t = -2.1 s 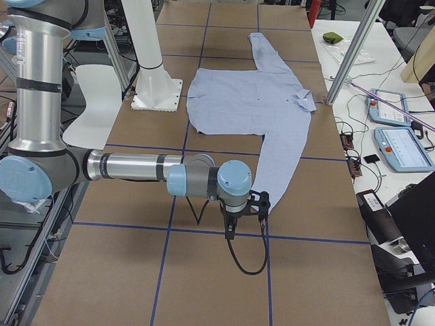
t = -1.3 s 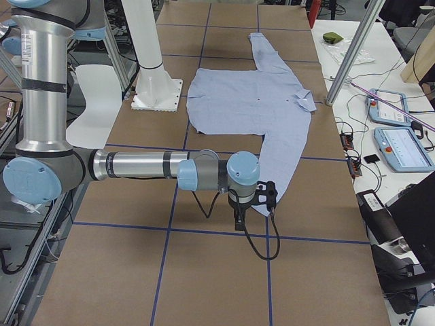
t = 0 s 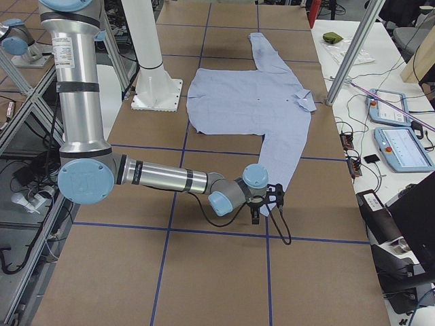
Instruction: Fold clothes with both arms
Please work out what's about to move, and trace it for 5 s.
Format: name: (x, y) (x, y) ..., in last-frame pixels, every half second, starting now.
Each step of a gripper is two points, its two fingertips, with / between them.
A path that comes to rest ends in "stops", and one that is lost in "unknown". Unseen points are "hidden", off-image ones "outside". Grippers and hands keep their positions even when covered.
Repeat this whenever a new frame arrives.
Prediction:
light blue shirt: (258, 111) (258, 111) (258, 111) (258, 111) (258, 111) (258, 111) (258, 110) (257, 108) (256, 105) (254, 102) (252, 98)
robot's right gripper: (255, 199)/(255, 219) (254, 196)/(255, 214) (253, 198)/(254, 210) (251, 198)/(252, 208) (252, 197)/(253, 205) (254, 198)/(255, 204) (256, 200)/(256, 200) (264, 179)/(264, 179) (278, 133)/(278, 133) (278, 80)/(278, 81) (276, 59)/(276, 59)

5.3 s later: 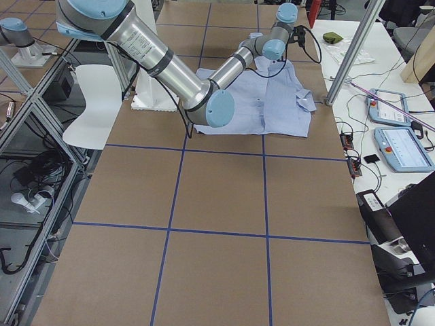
robot's left gripper: outside/(256, 4) outside/(256, 4) outside/(256, 4) outside/(256, 4) (260, 0)/(256, 5) outside/(256, 5) (260, 0)/(256, 5) outside/(257, 4) (262, 6)/(260, 10) (260, 18)/(260, 22) (258, 27)/(259, 30)
robot's right gripper: (276, 59)/(276, 59) (275, 61)/(275, 61) (271, 65)/(271, 65) (268, 67)/(268, 68) (266, 66)/(266, 66) (266, 67)/(266, 67) (264, 66)/(265, 70) (262, 58)/(265, 70) (267, 71)/(270, 83) (268, 80)/(272, 93) (266, 84)/(270, 97)

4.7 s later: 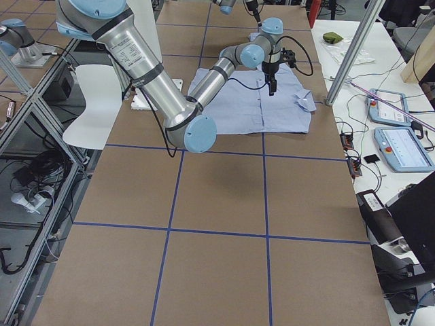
robot's left gripper: (259, 23)/(260, 27) (257, 29)/(259, 33) (257, 31)/(258, 34) (257, 32)/(258, 35) (256, 32)/(257, 35) (257, 33)/(257, 35) (256, 34)/(257, 34) (256, 34)/(256, 34) (262, 30)/(262, 30) (273, 27)/(273, 27) (280, 41)/(280, 42)
robot's right gripper: (267, 82)/(271, 95) (266, 84)/(270, 97) (265, 84)/(269, 97) (264, 84)/(269, 96) (264, 84)/(268, 96) (264, 84)/(268, 97) (264, 84)/(268, 97) (264, 88)/(268, 102) (261, 104)/(265, 117) (259, 124)/(266, 138) (259, 135)/(267, 149)

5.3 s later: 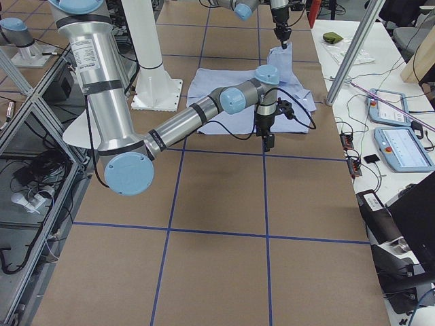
robot's left gripper: (284, 49)/(284, 49) (280, 58)/(280, 58) (273, 81)/(273, 81) (268, 102)/(268, 102) (265, 100)/(268, 101) (257, 90)/(261, 91) (248, 69)/(251, 71) (240, 54)/(241, 57) stops
robot's right gripper: (259, 136)/(267, 151) (259, 138)/(266, 152) (259, 139)/(266, 153) (259, 139)/(266, 153) (259, 140)/(266, 155) (259, 136)/(264, 151) (242, 128)/(243, 143) (219, 122)/(218, 137) (205, 119)/(203, 132) (204, 121)/(203, 132) (204, 123)/(203, 133)

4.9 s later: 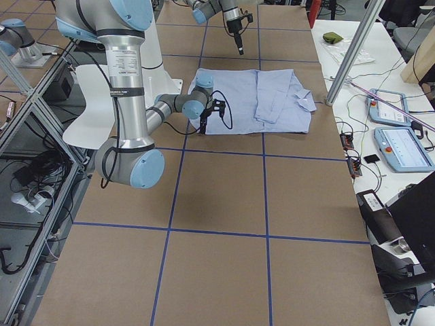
robot's left gripper: (241, 52)/(242, 56) (241, 52)/(242, 55) (241, 52)/(242, 55) (242, 51)/(243, 53) (242, 50)/(243, 53) (241, 50)/(242, 53) (230, 54)/(231, 59) (214, 62)/(214, 68) (205, 65)/(205, 72) stops
robot's right gripper: (204, 123)/(203, 133) (203, 124)/(202, 133) (201, 125)/(201, 133) (200, 128)/(199, 134) (199, 130)/(199, 131) (199, 125)/(199, 125) (200, 123)/(200, 123) stops

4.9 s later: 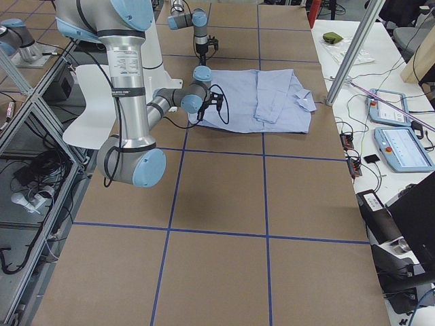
light blue shirt: (250, 101) (250, 101) (250, 101) (249, 99) (247, 96) (241, 93) (237, 93) (239, 95) (242, 96) (247, 96) (252, 96)
robot's left gripper: (204, 68)/(204, 72) (204, 69)/(204, 71) (203, 69)/(203, 69) (203, 68)/(203, 68) (200, 58)/(200, 58) (191, 49)/(191, 49) (189, 50)/(189, 50) (209, 52)/(209, 52) (218, 51)/(218, 51) (221, 51)/(221, 51) (231, 47)/(231, 47)
robot's right gripper: (201, 120)/(201, 120) (201, 120)/(201, 120) (201, 118)/(201, 119) (201, 116)/(201, 116) (197, 107)/(197, 107) (187, 95)/(187, 95) (189, 94)/(189, 95) (203, 101)/(203, 101) (215, 105)/(215, 105) (224, 108)/(223, 108) (235, 106)/(235, 106)

